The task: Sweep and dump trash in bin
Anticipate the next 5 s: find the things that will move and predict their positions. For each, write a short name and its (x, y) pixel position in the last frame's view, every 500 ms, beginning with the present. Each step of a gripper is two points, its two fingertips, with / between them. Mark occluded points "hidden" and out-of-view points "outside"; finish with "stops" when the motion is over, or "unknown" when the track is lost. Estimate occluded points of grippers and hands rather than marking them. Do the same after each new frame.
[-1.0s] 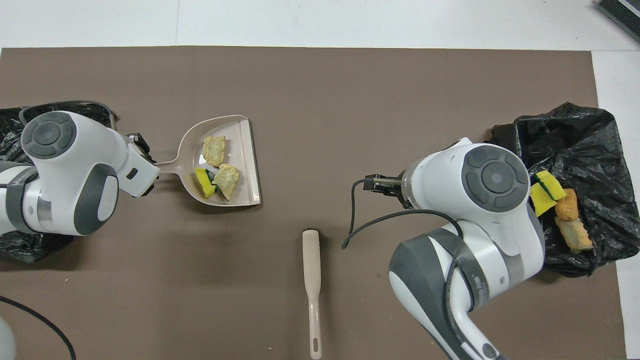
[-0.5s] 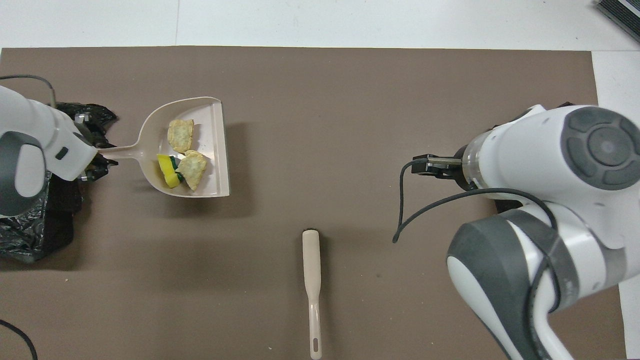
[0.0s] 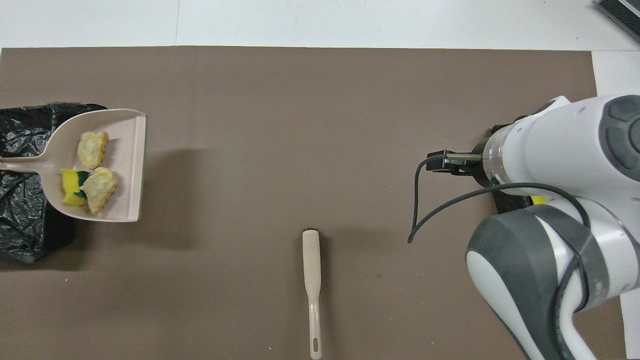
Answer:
beige dustpan: (90, 165) (22, 182) (2, 167) hidden hidden (28, 150) (96, 143) (185, 139) (253, 140) (293, 139) (307, 141)
rounded bread piece: (92, 149) hidden hidden (28, 153) (28, 153) hidden hidden hidden (28, 153) stops
pointed bread piece: (99, 189) (17, 202) hidden (28, 197) stops
yellow-green sponge piece: (74, 187) hidden hidden (3, 175) (0, 169) hidden hidden hidden (0, 169) stops
robot's left gripper: (9, 172)/(10, 157) outside outside outside outside outside (4, 178)/outside (140, 186)/(127, 178) (227, 192)/(214, 186) (278, 192)/(266, 188) (309, 194)/(291, 190)
robot's right gripper: (485, 171)/(436, 166) (545, 163)/(493, 158) outside/(595, 165) outside/(589, 169) outside/(584, 169) (639, 173)/(582, 169) (627, 172)/(571, 170) stops

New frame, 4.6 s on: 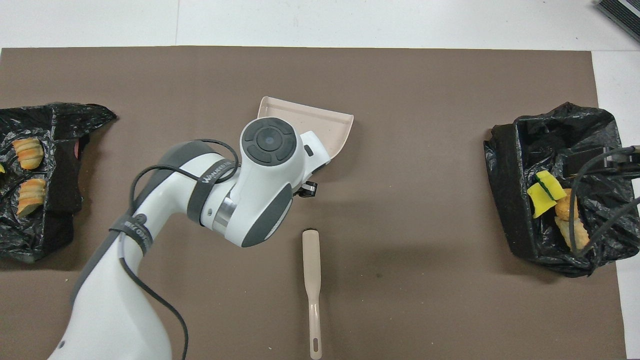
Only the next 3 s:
robot's left gripper: (291, 191)/(278, 188) (304, 184)/(278, 180) (235, 143)/(195, 143) (149, 134)/(106, 133) (77, 163)/(25, 167) (66, 177)/(10, 183) (67, 179)/(11, 181)

